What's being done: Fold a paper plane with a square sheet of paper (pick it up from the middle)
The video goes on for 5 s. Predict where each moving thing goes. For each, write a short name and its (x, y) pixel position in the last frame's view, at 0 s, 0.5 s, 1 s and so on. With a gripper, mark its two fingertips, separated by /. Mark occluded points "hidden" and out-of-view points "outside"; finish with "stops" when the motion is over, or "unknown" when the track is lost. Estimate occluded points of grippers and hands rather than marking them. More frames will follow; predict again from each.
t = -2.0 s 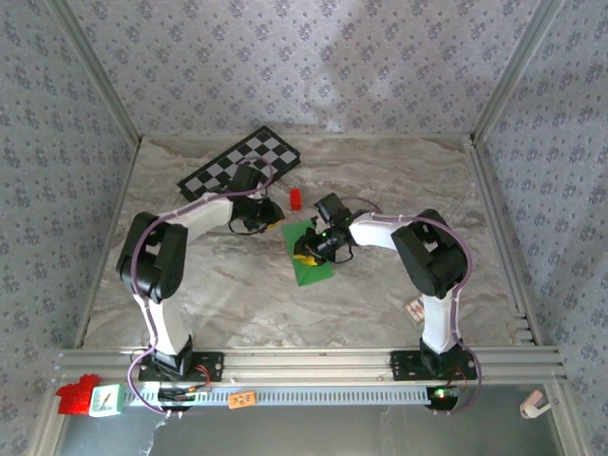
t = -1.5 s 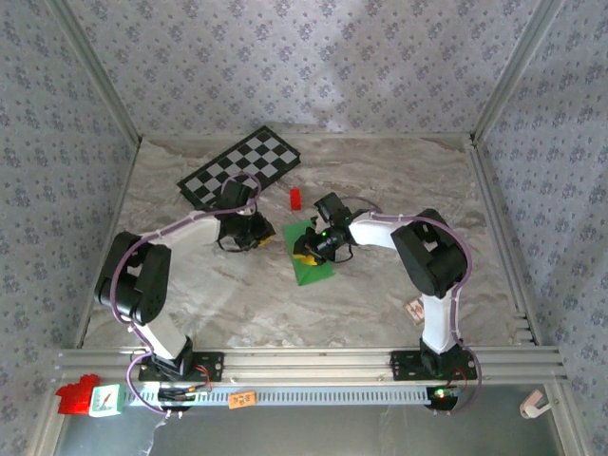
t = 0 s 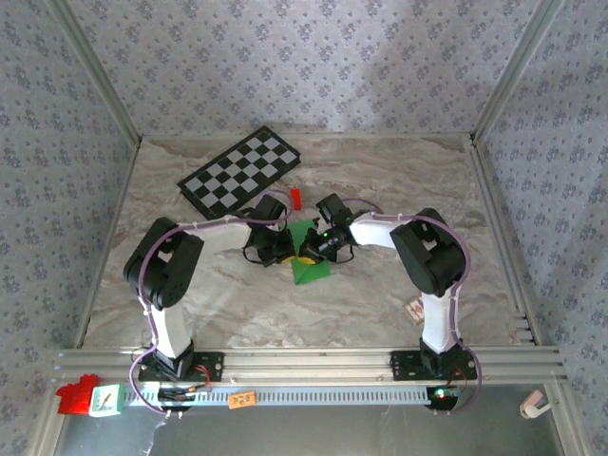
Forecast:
robot's left gripper: (292, 258)/(292, 257) (292, 256)/(292, 256) (292, 256)/(292, 256) (295, 250)/(297, 249) (299, 270)/(300, 270) (301, 275)/(301, 275) (299, 278)/(299, 278) (288, 282)/(288, 282) (295, 273)/(295, 273) stops

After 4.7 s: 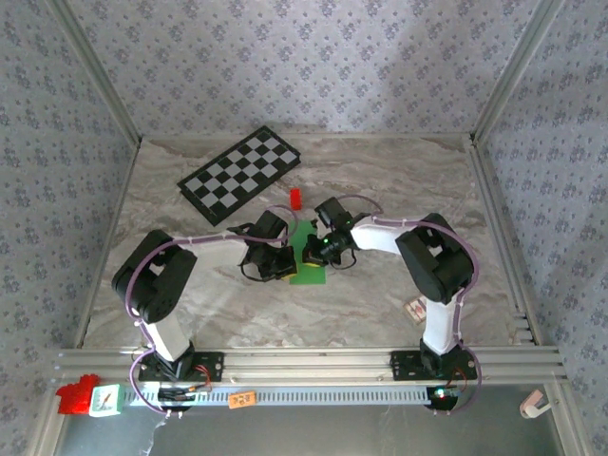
robot's left gripper: (294, 274)/(294, 274) (294, 274)/(294, 274) (295, 274)/(295, 274) (296, 273)/(296, 273) (295, 272)/(295, 272) (303, 263)/(306, 262) (305, 267)/(306, 267) (283, 286)/(289, 284) (298, 251)/(306, 247) (296, 251)/(298, 250) (293, 255)/(295, 253)
robot's right gripper: (304, 262)/(305, 263) (302, 266)/(303, 266) (310, 260)/(310, 260) (333, 241)/(333, 241) (315, 253)/(316, 253) (316, 254)/(317, 254) (317, 254)/(317, 254) (315, 253)/(317, 254) (316, 237)/(324, 241) (317, 245)/(326, 252) (314, 251)/(323, 257)

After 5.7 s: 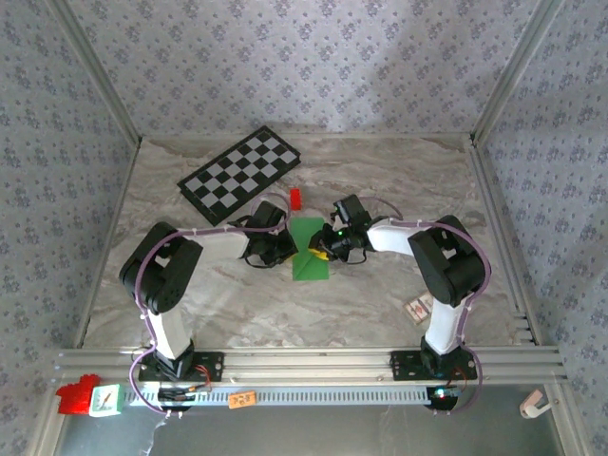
green folded paper: (310, 248) (308, 247) (306, 218) (299, 200) (298, 199) (298, 201) (288, 212) (285, 228) (285, 242) stops
robot's left gripper: (293, 255)/(295, 253) (283, 251)/(290, 246) (267, 227)/(281, 211) (284, 221)/(293, 202) (289, 213)/(293, 203) (290, 208)/(291, 206) (274, 214)/(274, 214) (266, 224)/(267, 224) (286, 251)/(292, 252) (274, 238)/(294, 230) (225, 251)/(247, 231)
robot's right gripper: (310, 249)/(315, 253) (311, 248)/(312, 249) (312, 211)/(312, 212) (307, 194)/(308, 195) (307, 192)/(308, 194) (308, 197)/(310, 200) (340, 197)/(349, 205) (367, 200)/(383, 211) (377, 204)/(392, 216) (363, 215)/(378, 225) (293, 238)/(307, 241)

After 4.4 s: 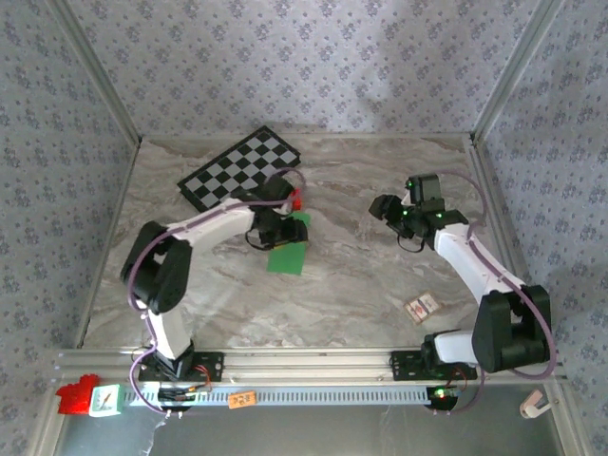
green folded paper: (289, 243) (289, 243) (293, 244) (310, 246) stops
robot's left gripper: (284, 246)/(303, 241) (232, 244)/(255, 226) (224, 254)/(246, 232) (240, 250)/(261, 228) (263, 253)/(284, 233) (274, 262)/(293, 244) (282, 264)/(295, 251) (282, 265)/(294, 253) (286, 265)/(296, 256) (287, 269)/(297, 261) (293, 265)/(301, 258)
robot's right gripper: (373, 209)/(388, 220) (305, 235)/(319, 239) (286, 249)/(299, 251) (307, 251)/(320, 251) (307, 247)/(320, 249) (307, 251)/(320, 254) stops

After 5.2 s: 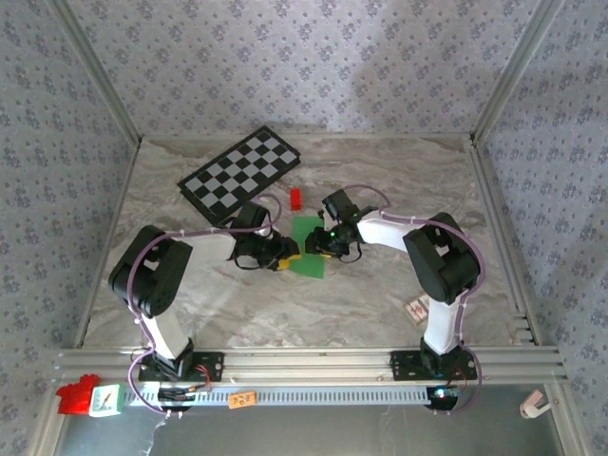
green folded paper: (307, 246) (307, 246) (307, 245) (304, 241) (304, 242) (303, 243) (302, 243) (301, 245) (299, 250) (298, 254) (298, 256)
robot's left gripper: (293, 262)/(300, 256) (294, 257)/(297, 253) (295, 255)/(295, 255) (293, 247)/(293, 247) (294, 249)/(294, 249) (294, 250)/(294, 250) (294, 250)/(294, 250) (274, 241)/(281, 231) (280, 239)/(287, 231) (286, 237)/(291, 231) (287, 245)/(291, 242)
robot's right gripper: (309, 252)/(320, 254) (309, 252)/(320, 254) (312, 251)/(330, 251) (299, 260)/(318, 247) (297, 268)/(312, 255) (300, 259)/(310, 251) (299, 257)/(303, 253) (297, 260)/(299, 258) (290, 271)/(292, 269) (289, 280)/(291, 278) (294, 276)/(296, 274)

